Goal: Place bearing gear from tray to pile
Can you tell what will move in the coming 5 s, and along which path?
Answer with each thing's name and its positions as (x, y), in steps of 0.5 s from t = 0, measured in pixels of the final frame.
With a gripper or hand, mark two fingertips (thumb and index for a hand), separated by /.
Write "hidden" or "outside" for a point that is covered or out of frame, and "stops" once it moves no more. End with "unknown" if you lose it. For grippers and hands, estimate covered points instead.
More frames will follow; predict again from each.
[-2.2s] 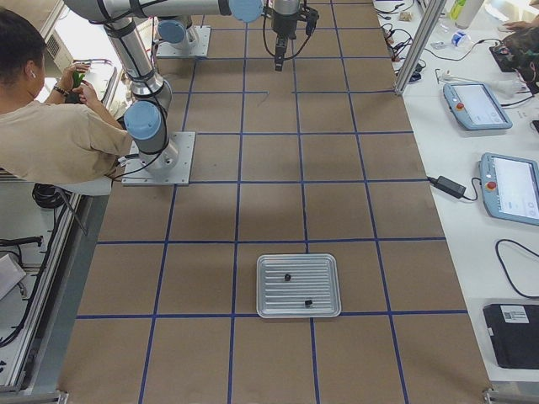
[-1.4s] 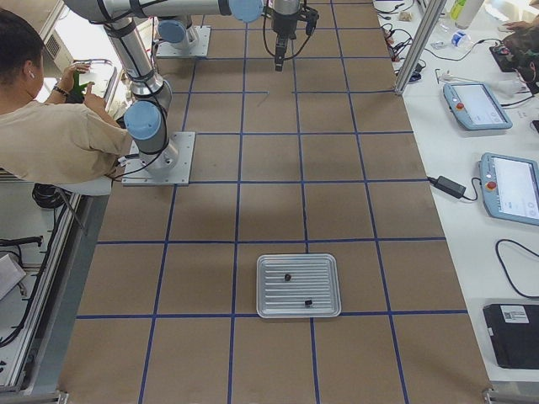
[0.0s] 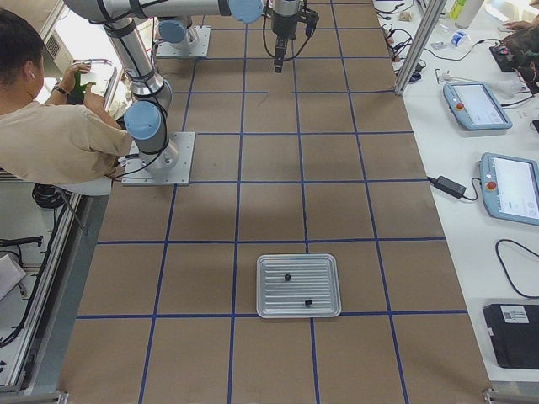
robot's right gripper: (282, 55)/(278, 72) (284, 61)/(280, 77) (291, 86)/(286, 105) (292, 125)/(290, 147) (295, 174)/(298, 198) (303, 218)/(312, 245) (309, 253)/(320, 281) (311, 269)/(321, 295) (310, 279)/(319, 303) (310, 285)/(318, 306) (306, 289)/(313, 309)

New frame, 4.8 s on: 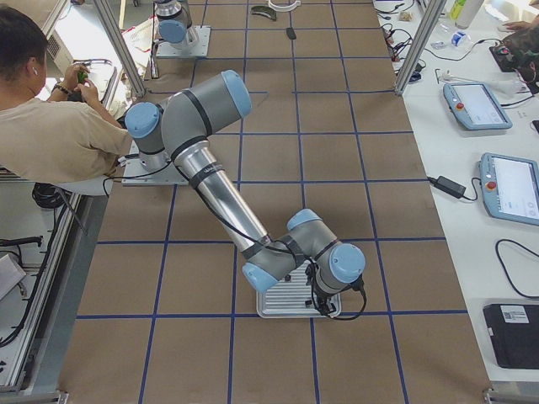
small black bearing gear: (308, 302) (308, 302) (308, 302) (308, 302) (315, 273) (321, 244) (317, 199) (310, 150) (302, 101) (292, 83) (284, 79)
human hand on the right: (77, 87)/(86, 79) (79, 89)/(86, 76) (81, 91)/(86, 75) (85, 98)/(93, 84) (82, 92)/(91, 81) (78, 86)/(88, 77) (72, 84)/(83, 75) (65, 83)/(76, 74) (59, 81)/(70, 72) (57, 84)/(69, 75) (55, 87)/(67, 77)
robot's right gripper: (308, 287)/(316, 308) (304, 292)/(311, 310) (303, 293)/(309, 309) (304, 297)/(307, 306) (306, 295)/(308, 299) (320, 252)/(322, 256) (322, 190)/(323, 193) (309, 132)/(309, 135) (302, 93)/(301, 96) (290, 80)/(290, 83) (283, 76)/(283, 78)

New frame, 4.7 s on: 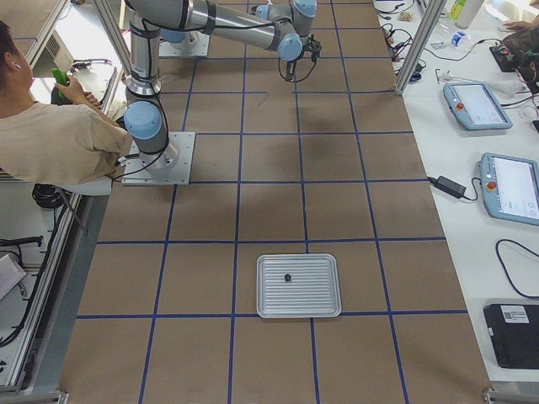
human hand on the right: (56, 85)/(69, 76) (54, 88)/(66, 78) (52, 88)/(64, 77) (53, 80)/(64, 71) (54, 73)/(65, 65) (59, 78)/(70, 69) (65, 85)/(76, 74) (67, 90)/(77, 80) (64, 95)/(71, 85) (61, 100)/(67, 90) (57, 103)/(67, 92)
robot's left gripper: outside outside outside outside outside outside/(282, 10) (277, 42)/(279, 53) (278, 63)/(281, 74) (278, 68)/(280, 79) (278, 73)/(280, 81) (280, 76)/(281, 78)
robot's right gripper: (288, 78)/(287, 81) (280, 76)/(280, 78) (277, 77)/(277, 79) (277, 77)/(277, 80) (281, 68)/(281, 80) (291, 69)/(294, 84) (300, 97)/(308, 114) (298, 143)/(308, 164) (294, 180)/(302, 203) (294, 222)/(298, 247) (291, 250)/(296, 276)

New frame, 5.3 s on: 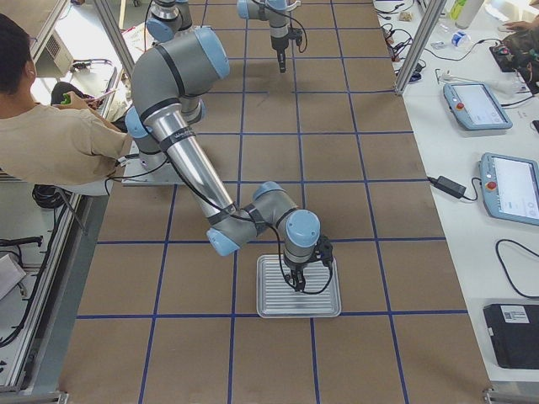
small black bearing gear: (287, 277) (287, 277) (287, 277) (288, 276) (289, 274) (293, 239) (300, 184) (305, 134) (296, 113) (287, 91) (281, 82)
human hand on the right: (54, 105)/(67, 93) (47, 86)/(56, 76) (40, 68)/(45, 58) (33, 60)/(34, 51) (24, 63)/(24, 54) outside outside outside outside outside outside
robot's left gripper: (283, 69)/(283, 71) (284, 44)/(284, 46) (273, 30)/(273, 32) (271, 28)/(272, 31) (272, 22)/(273, 32) (279, 18)/(281, 28) (282, 2)/(284, 12) outside stops
robot's right gripper: (291, 259)/(296, 285) (289, 265)/(293, 288) (289, 268)/(291, 285) (289, 270)/(290, 282) (288, 270)/(289, 277) (296, 240)/(297, 246) (306, 177)/(307, 183) (303, 123)/(303, 128) (291, 96)/(290, 101) (286, 79)/(285, 83) (280, 74)/(279, 77)

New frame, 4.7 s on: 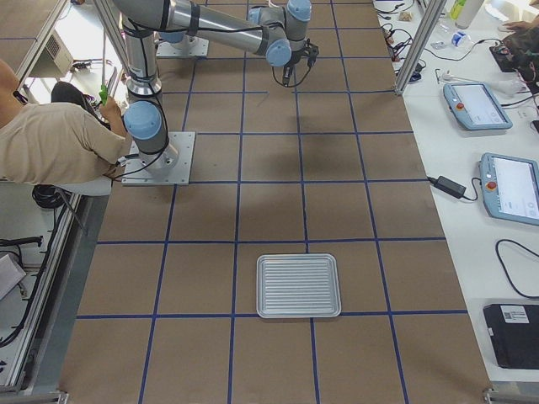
small black bearing gear: (285, 84) (279, 80) (275, 77) hidden hidden hidden hidden hidden hidden hidden hidden
human hand on the right: outside outside (3, 49)/(1, 39) (14, 47)/(14, 37) (25, 45)/(26, 35) (32, 49)/(34, 39) (38, 54)/(41, 45) (40, 56)/(43, 47) (40, 57)/(42, 48) stops
robot's left gripper: outside outside outside outside/(275, 8) (265, 25)/(265, 36) (270, 43)/(271, 54) (274, 62)/(277, 74) (275, 70)/(277, 82) (276, 73)/(277, 82) (278, 76)/(278, 79) (284, 63)/(284, 66)
robot's right gripper: (284, 76)/(283, 79) (279, 74)/(277, 77) (276, 75)/(275, 78) (280, 68)/(276, 78) (284, 66)/(282, 80) (289, 77)/(289, 93) (290, 74)/(289, 92) (291, 60)/(291, 78) (287, 59)/(286, 77) stops

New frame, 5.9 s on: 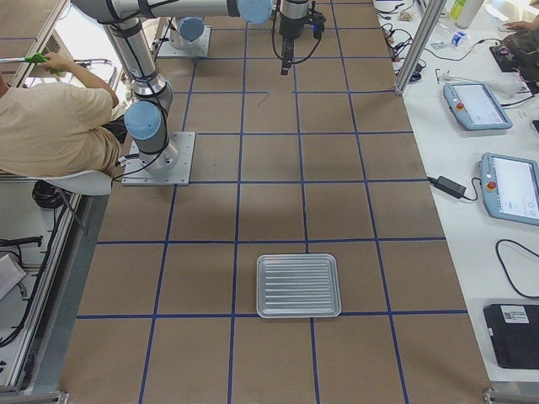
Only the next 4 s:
human hand on the right: (38, 64)/(44, 56) (26, 54)/(32, 52) (14, 44)/(20, 48) (6, 35)/(10, 43) (0, 26)/(1, 38) (0, 20)/(0, 31) outside outside outside
robot's left gripper: (278, 9)/(278, 11) (274, 13)/(274, 15) (273, 20)/(273, 22) (274, 20)/(274, 23) (278, 9)/(278, 18) outside outside outside outside

